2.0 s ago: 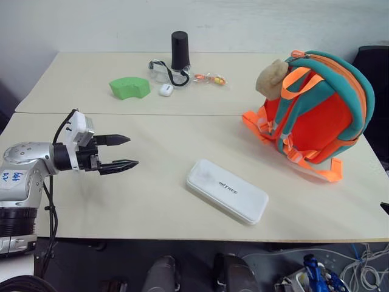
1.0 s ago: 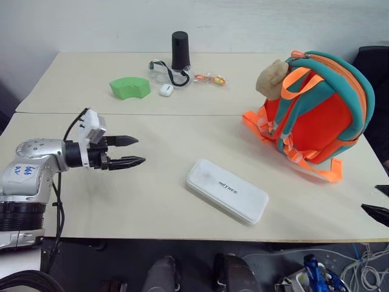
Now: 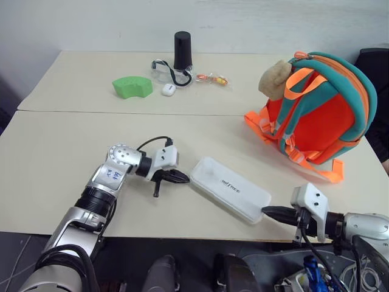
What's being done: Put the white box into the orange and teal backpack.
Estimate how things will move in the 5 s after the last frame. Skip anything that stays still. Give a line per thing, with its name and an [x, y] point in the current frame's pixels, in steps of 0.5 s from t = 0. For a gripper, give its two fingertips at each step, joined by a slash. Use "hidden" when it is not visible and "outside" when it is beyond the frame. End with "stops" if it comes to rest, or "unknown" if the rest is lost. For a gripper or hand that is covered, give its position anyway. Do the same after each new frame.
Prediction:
white rectangular box: [230, 190] [229, 189] [232, 190] [230, 192] [230, 192] [230, 187] [231, 180] [202, 150] [192, 142] [176, 120] [152, 88]
orange and teal backpack: [317, 111] [317, 111] [317, 111] [317, 111] [317, 111] [317, 111] [317, 111] [314, 109] [308, 105] [304, 108] [301, 125]
tan plush bear zipper charm: [272, 80] [272, 80] [272, 80] [272, 80] [272, 80] [272, 80] [272, 80] [269, 79] [265, 73] [259, 80] [249, 113]
left gripper: [188, 179]/[190, 181] [187, 171]/[188, 173] [194, 167]/[195, 169] [185, 183]/[187, 186] [184, 187]/[185, 186] [196, 181]/[199, 180] [209, 176]/[213, 174] [179, 155]/[182, 152] [167, 151]/[170, 147] [155, 130]/[158, 126] [137, 97]/[139, 94]
right gripper: [261, 210]/[263, 209] [277, 217]/[278, 216] [270, 206]/[271, 204] [272, 193]/[274, 192] [270, 198]/[272, 197] [269, 198]/[270, 197] [267, 198]/[269, 197] [280, 155]/[293, 148] [264, 119]/[282, 115] [254, 115]/[264, 115] [258, 155]/[267, 152]

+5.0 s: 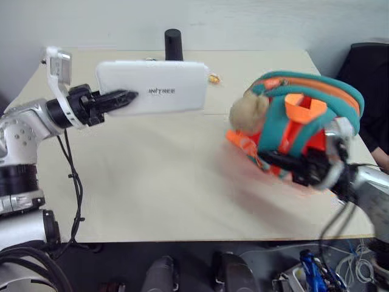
white rectangular box: [152, 88] [188, 99] [206, 103] [203, 107] [239, 132] hidden hidden hidden hidden hidden hidden
orange and teal backpack: [301, 125] [287, 157] [294, 158] [292, 156] [292, 159] [287, 162] [270, 154] [270, 151] [270, 147] [264, 144] [257, 143]
tan plush bear zipper charm: [249, 113] [242, 150] [249, 147] [245, 149] [237, 150] [232, 157] [236, 165] [234, 161] [238, 148] [221, 155] [196, 172]
left gripper: [137, 97]/[139, 94] [165, 109]/[167, 106] [181, 113]/[184, 109] [181, 117]/[183, 114] [229, 140]/[232, 138] [248, 144]/[249, 150] [218, 120]/[210, 151] [216, 125]/[204, 167] [238, 137]/[241, 177] [222, 146]/[225, 176] [197, 166]/[198, 188]
right gripper: [258, 155]/[267, 152] [270, 198]/[278, 192] [268, 192]/[275, 188] [265, 193]/[272, 188] [261, 202]/[268, 197] [252, 204]/[260, 200] [249, 189]/[255, 186] [247, 180]/[253, 178] [246, 176]/[252, 174] [248, 172]/[254, 170] [252, 167]/[257, 165]

